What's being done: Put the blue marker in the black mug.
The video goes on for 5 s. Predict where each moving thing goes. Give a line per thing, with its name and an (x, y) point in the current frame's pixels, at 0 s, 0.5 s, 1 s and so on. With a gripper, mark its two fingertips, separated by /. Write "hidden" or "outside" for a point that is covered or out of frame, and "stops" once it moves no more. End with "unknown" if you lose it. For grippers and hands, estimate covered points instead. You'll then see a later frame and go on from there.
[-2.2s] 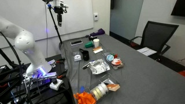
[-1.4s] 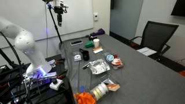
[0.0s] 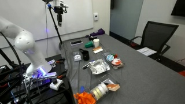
gripper: (61, 26)/(60, 25) (66, 29)/(64, 27) (72, 36)/(70, 33) (74, 40)/(71, 37) (74, 40)/(72, 37) (75, 40)/(72, 37) (78, 47)/(75, 43) (80, 55)/(76, 50) (82, 59)/(78, 54) (83, 60)/(78, 56) (84, 60)/(78, 56)

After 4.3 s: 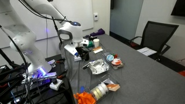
gripper: (83, 61)/(78, 57) (83, 60)/(78, 56) (84, 61)/(79, 57) (85, 62)/(79, 58) (84, 65)/(79, 61) (85, 68)/(80, 63) (86, 67)/(83, 65) (86, 66)/(84, 64) (86, 66)/(84, 65) stops

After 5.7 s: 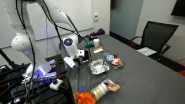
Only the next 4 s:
blue marker: (85, 61) (84, 60) (82, 58) (79, 57) (77, 52) (76, 46) (78, 47) (82, 50) (84, 52)
gripper: (80, 65)/(79, 65) (81, 62)/(80, 61) (82, 61)/(81, 61) (79, 61)/(78, 61) (74, 51)/(73, 50) (73, 46)/(72, 45) (75, 46)/(74, 45) (79, 48)/(79, 47) (81, 51)/(81, 50)

